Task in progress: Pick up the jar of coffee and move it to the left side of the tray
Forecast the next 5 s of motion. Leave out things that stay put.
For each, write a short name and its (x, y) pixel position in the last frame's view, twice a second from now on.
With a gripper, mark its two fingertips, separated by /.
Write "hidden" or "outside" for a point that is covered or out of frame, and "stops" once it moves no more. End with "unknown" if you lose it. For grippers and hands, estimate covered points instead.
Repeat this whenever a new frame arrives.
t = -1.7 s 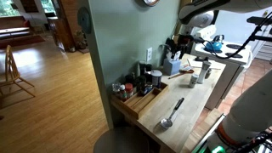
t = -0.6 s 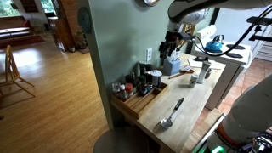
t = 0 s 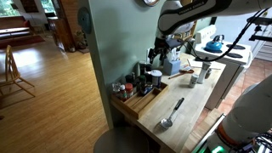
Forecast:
coffee jar with black lid: (148, 72) (148, 72) (148, 72) (148, 72) (148, 72) (148, 72) (148, 71) (149, 66) (148, 63) (143, 63) (139, 64)
gripper: (160, 60)/(152, 63) (159, 63)/(150, 66) (156, 64)/(147, 68) (154, 66)/(145, 69) (153, 68)/(145, 71) (151, 69)/(146, 71) (152, 66)/(147, 68) (153, 57)/(148, 60) (154, 52)/(148, 54) (149, 52)/(143, 54) (144, 55)/(138, 55)

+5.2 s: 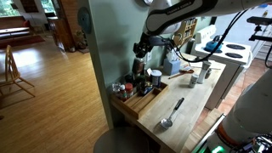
coffee jar with black lid: (138, 65) (138, 67) (139, 71) (138, 73) (138, 74) stops
gripper: (143, 56)/(137, 57) (142, 58)/(136, 59) (143, 62)/(137, 63) (143, 65)/(137, 66) (142, 66)/(136, 68) (141, 67)/(135, 68) (140, 68)/(134, 69) (140, 69)/(134, 71) (141, 68)/(133, 71) (141, 67)/(133, 70) (147, 64)/(137, 67)

